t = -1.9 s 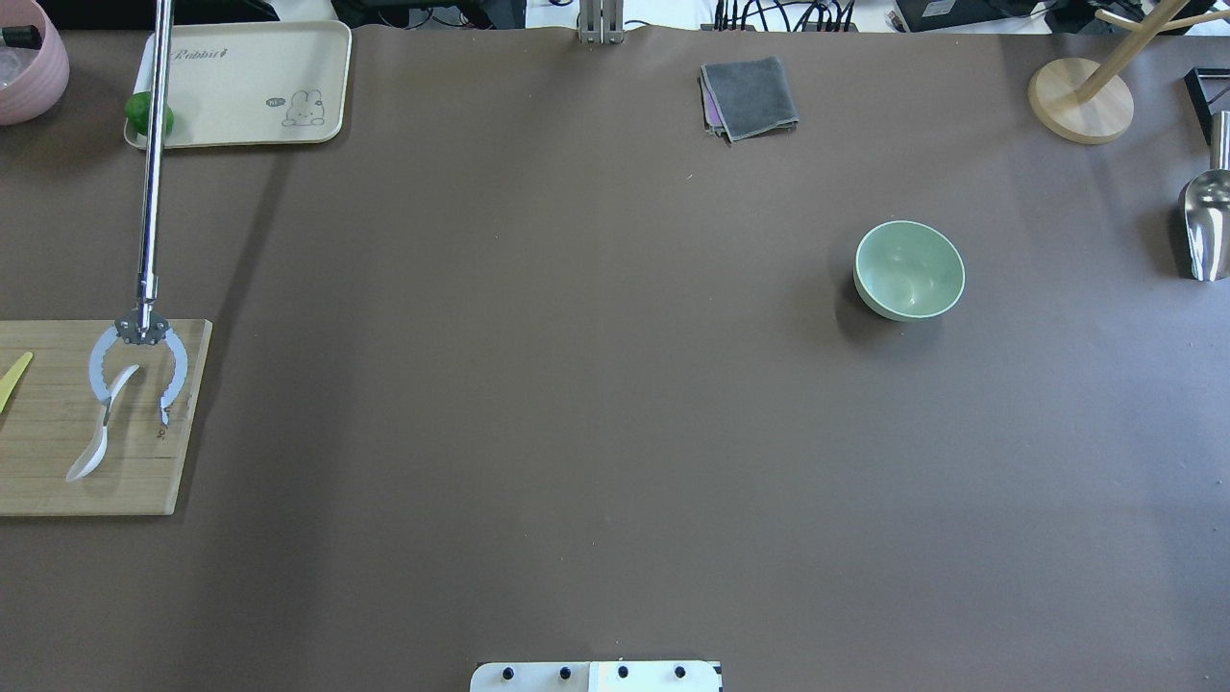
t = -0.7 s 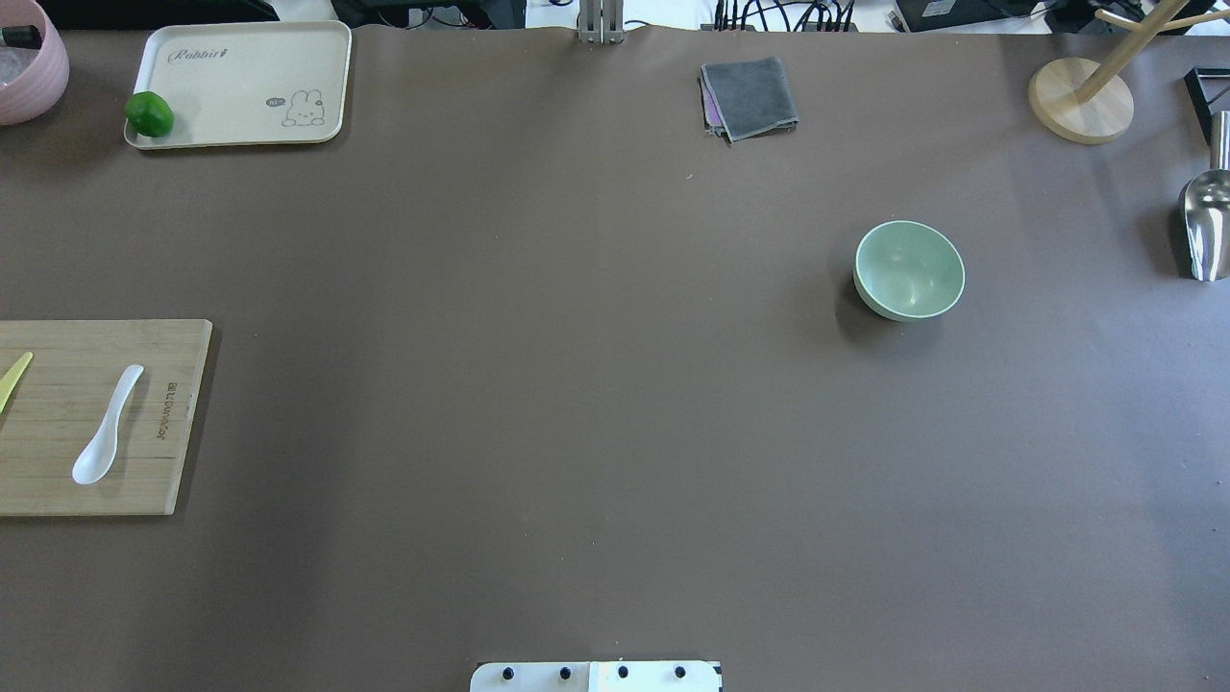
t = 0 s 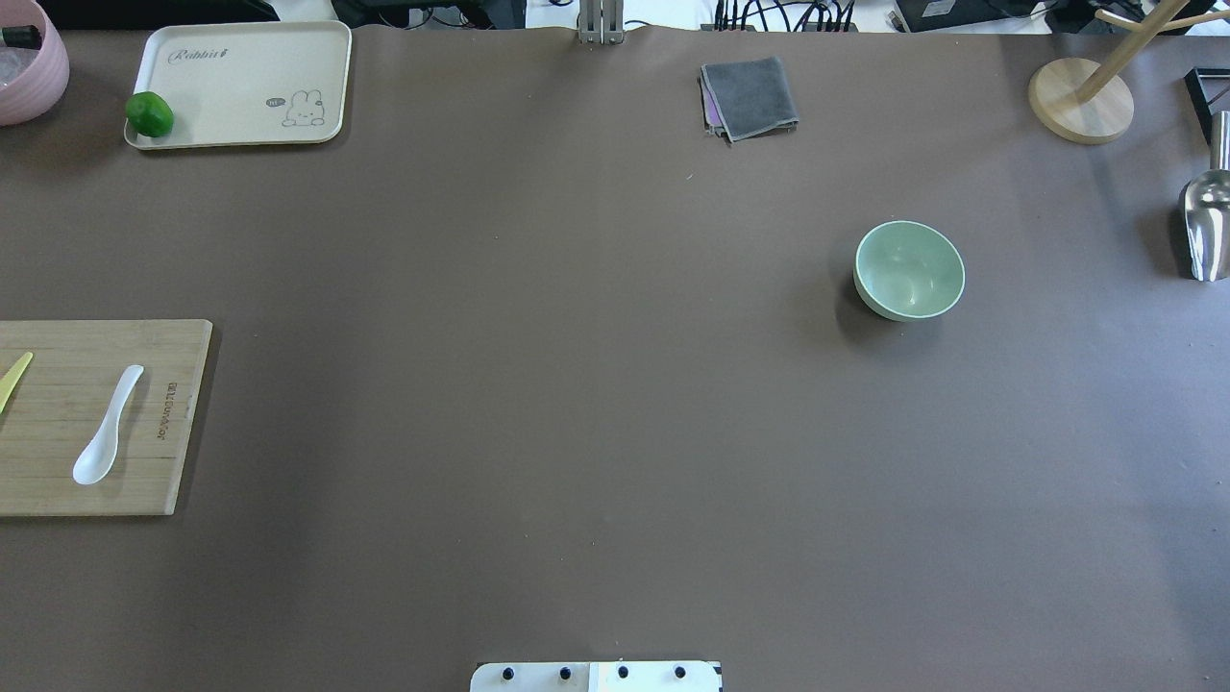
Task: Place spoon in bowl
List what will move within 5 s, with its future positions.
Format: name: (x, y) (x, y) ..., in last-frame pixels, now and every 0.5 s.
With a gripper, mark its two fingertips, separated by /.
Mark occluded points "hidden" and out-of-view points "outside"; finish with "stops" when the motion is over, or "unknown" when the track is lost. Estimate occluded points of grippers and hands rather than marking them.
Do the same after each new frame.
light green bowl: (909, 269) (909, 269) (909, 269) (907, 269) (898, 271) (867, 257) (787, 272) (670, 330) (608, 357) (593, 360) (578, 363)
robot's right gripper: outside (1191, 271)/outside (975, 252)/(1043, 261) (932, 268)/(985, 280) (926, 277)/(955, 286) (917, 274)/(919, 275) (827, 276)/(830, 277) (684, 358)/(687, 359) (645, 385)/(648, 387) (621, 372)/(633, 379) (606, 319)/(662, 352)

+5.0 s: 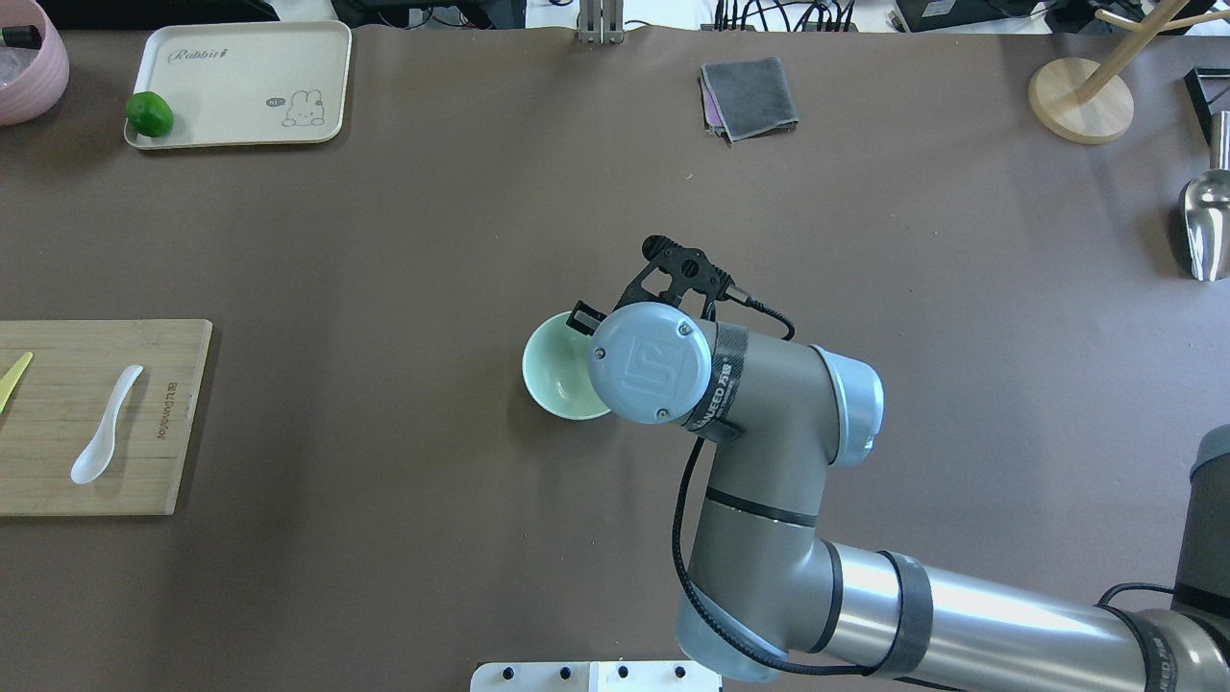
white ceramic spoon: (106, 429) (106, 429) (106, 429) (106, 429) (106, 429) (106, 429) (118, 424) (177, 399) (296, 373) (444, 372) (543, 364)
robot's left gripper: outside outside outside/(53, 348) (62, 378)/(123, 390) (84, 391)/(119, 398) (104, 392)/(131, 397) (120, 391)/(132, 393) (157, 371)/(169, 372) (301, 329)/(311, 327) (502, 337)/(511, 333) (568, 333)/(578, 327)
robot's right gripper: (605, 326)/(657, 356) (714, 236)/(794, 266) (957, 204)/(1046, 212) outside outside outside outside outside outside outside outside

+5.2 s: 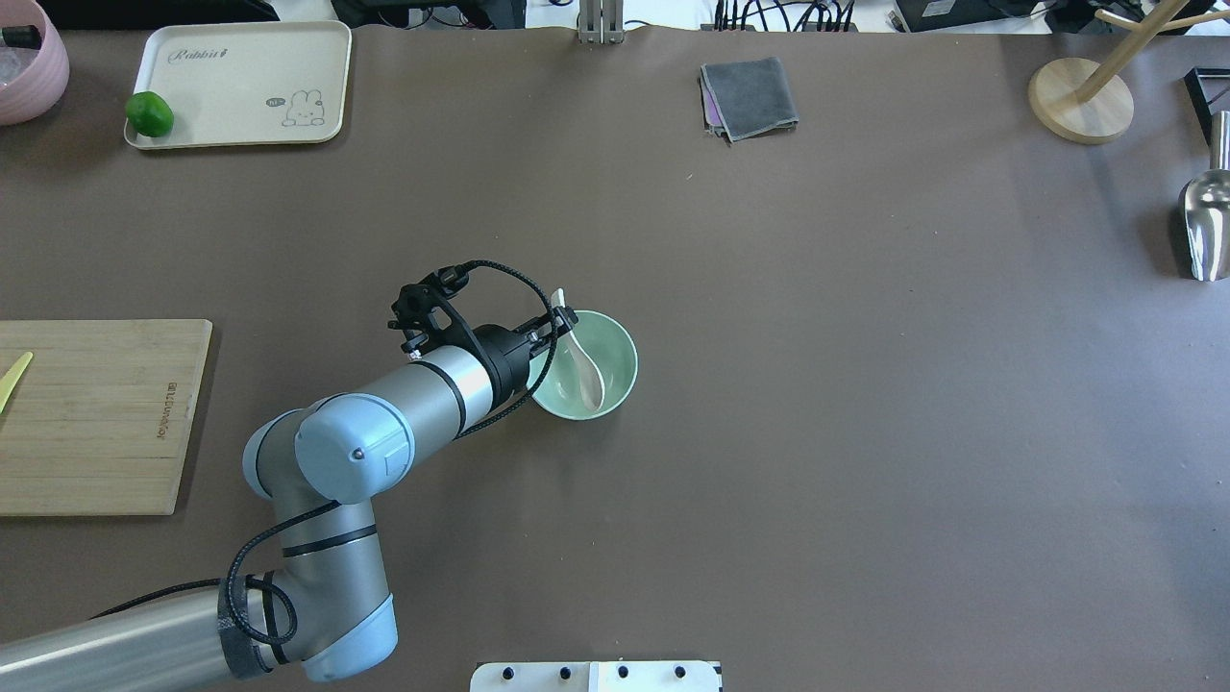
robot's left gripper: (561, 318)/(570, 312) (544, 319)/(562, 308) (513, 332)/(570, 302) (351, 323)/(424, 312) (46, 309)/(116, 322) outside outside outside outside outside outside

